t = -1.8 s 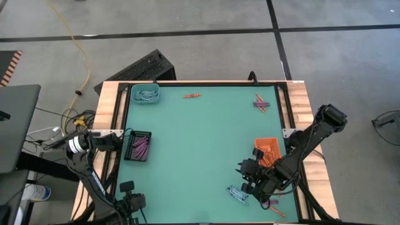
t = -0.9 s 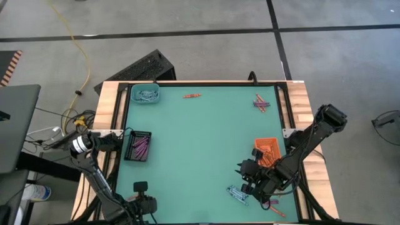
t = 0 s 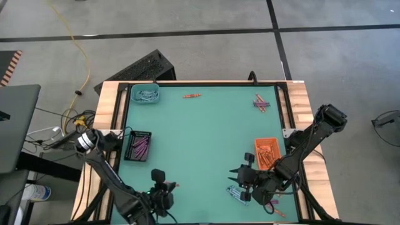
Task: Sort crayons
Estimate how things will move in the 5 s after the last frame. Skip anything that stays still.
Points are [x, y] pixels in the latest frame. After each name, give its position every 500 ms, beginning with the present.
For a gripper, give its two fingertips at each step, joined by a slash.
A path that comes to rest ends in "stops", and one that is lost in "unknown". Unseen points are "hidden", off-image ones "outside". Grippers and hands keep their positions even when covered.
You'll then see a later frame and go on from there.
orange crayon: [171, 184] [192, 181] [199, 182] [204, 182] [204, 182] [205, 182] [206, 182] hidden hidden hidden hidden
orange crayon: hidden [132, 198] [132, 198] [132, 198] [132, 198] [132, 198] [132, 198] [133, 201] [134, 206] [135, 211] hidden
robot's left gripper: [176, 185]/[176, 185] [196, 182]/[196, 182] [210, 167]/[210, 167] [194, 154]/[194, 156] [183, 172]/[181, 176] [182, 181]/[180, 186] [182, 181]/[180, 186] [183, 181]/[181, 186] [182, 180]/[180, 185] [174, 191]/[172, 196] [153, 200]/[151, 205]
robot's right gripper: [229, 178]/[230, 172] [226, 173]/[227, 168] [230, 163]/[231, 158] [228, 172]/[229, 167] [207, 188]/[206, 182] [205, 187]/[203, 181] [204, 185]/[204, 185] [214, 172]/[214, 172] [260, 158]/[260, 158] [271, 157]/[272, 157] [269, 159]/[271, 157]

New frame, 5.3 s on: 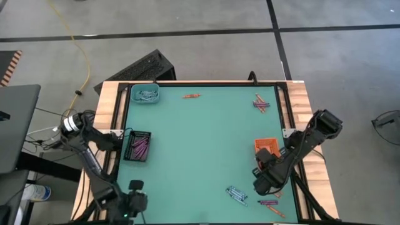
orange crayon: hidden [136, 211] [137, 210] [137, 210] [138, 209] [145, 205] [149, 193] [150, 182] [151, 174] [153, 172] [157, 173]
robot's left gripper: [144, 205]/[143, 211] [138, 208]/[137, 213] [138, 207]/[138, 213] [137, 210]/[136, 216] [137, 210]/[137, 211] [147, 207]/[147, 207] [145, 199]/[145, 200] [147, 180]/[148, 186] [152, 167]/[153, 175] [152, 172]/[152, 172] [157, 172]/[157, 172]
robot's right gripper: [268, 160]/[270, 158] [261, 161]/[264, 158] [246, 170]/[248, 165] [239, 175]/[241, 170] [238, 175]/[240, 170] [232, 184]/[234, 178] [229, 184]/[230, 178] [227, 184]/[228, 178] [224, 183]/[225, 177] stops

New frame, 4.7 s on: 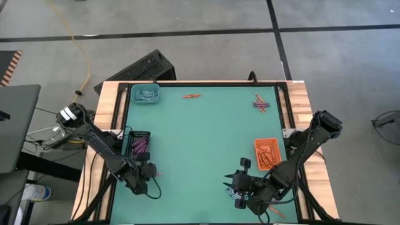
orange crayon: [154, 173] [159, 174] [169, 178] [179, 187] [181, 194] [184, 195] [185, 195] [187, 196] [209, 181] [236, 164] [263, 146]
robot's left gripper: [153, 171]/[153, 171] [161, 174]/[161, 174] [172, 177]/[172, 177] [181, 188]/[181, 188] [183, 194]/[183, 194] [186, 194]/[186, 194] [188, 194]/[188, 194] [188, 192]/[188, 192] [190, 184]/[189, 188] [181, 178]/[180, 186] [175, 183]/[174, 191]
robot's right gripper: [224, 183]/[225, 177] [223, 183]/[224, 177] [211, 192]/[211, 186] [196, 197]/[196, 191] [191, 204]/[190, 193] [190, 208]/[189, 197] [187, 201]/[185, 190] [186, 197]/[186, 194] [186, 190]/[186, 190] [209, 164]/[209, 164] [255, 142]/[255, 142]

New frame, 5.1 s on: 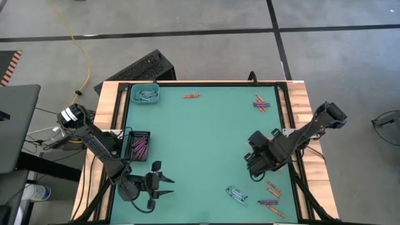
orange crayon: [269, 142] hidden hidden [266, 151] stops
blue crayon: [240, 200] [240, 200] [240, 200] [240, 200] [240, 200] [240, 200] [239, 202] [236, 206] [234, 210] [229, 211] [219, 209]
robot's left gripper: [175, 184]/[174, 191] [178, 189]/[177, 197] [185, 200]/[183, 208] [185, 206]/[183, 215] [185, 205]/[183, 214] [186, 204]/[184, 212] stops
robot's right gripper: [259, 142]/[259, 142] [262, 144]/[262, 144] [265, 148]/[267, 147] [259, 159]/[263, 156] [242, 216]/[242, 210] [245, 211]/[246, 205] [245, 208]/[246, 202] [245, 208]/[245, 206] [244, 209]/[244, 209] [237, 214]/[237, 214] [230, 211]/[230, 211]

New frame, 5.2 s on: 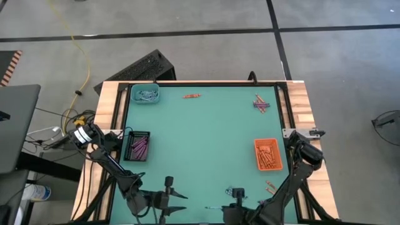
blue crayon: [214, 208] [205, 206] [200, 206] [195, 207] [190, 208] hidden hidden hidden hidden hidden hidden
robot's left gripper: [188, 200]/[187, 208] [192, 198]/[191, 207] [193, 204]/[193, 211] [193, 206]/[193, 209] [193, 208]/[193, 208] [195, 181]/[195, 181] [172, 123]/[172, 123] [152, 100]/[152, 100] [147, 95]/[147, 95] [145, 92]/[144, 94] [148, 92]/[148, 97]
robot's right gripper: [223, 208]/[223, 208] [201, 203]/[201, 203] [195, 202]/[195, 202] [196, 203]/[196, 203] [196, 203]/[196, 202] [207, 188]/[208, 181] [222, 178]/[224, 171] [230, 174]/[232, 169] [238, 180]/[241, 174] [242, 184]/[246, 179] [241, 191]/[245, 186]

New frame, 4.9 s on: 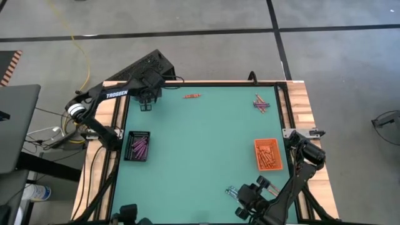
blue crayon: [239, 192] [239, 192] [239, 192] [239, 192] [239, 191] [239, 190] [239, 189] [237, 184] [224, 182] [213, 178] [204, 175]
robot's left gripper: [145, 90]/[145, 95] [162, 102]/[163, 108] [175, 134]/[174, 141] [179, 147]/[178, 154] [180, 149]/[179, 156] [182, 150]/[180, 156] [182, 151]/[180, 158] [183, 154]/[181, 161] [187, 158]/[186, 165] [189, 162]/[186, 169] [192, 167]/[190, 174]
robot's right gripper: [241, 189]/[245, 184] [240, 196]/[244, 190] [241, 194]/[244, 188] [239, 191]/[243, 186] [239, 191]/[242, 186] [241, 190]/[242, 188] [242, 189]/[242, 189] [240, 184]/[240, 184] [226, 181]/[226, 181] [206, 177]/[206, 177] [197, 175]/[197, 175]

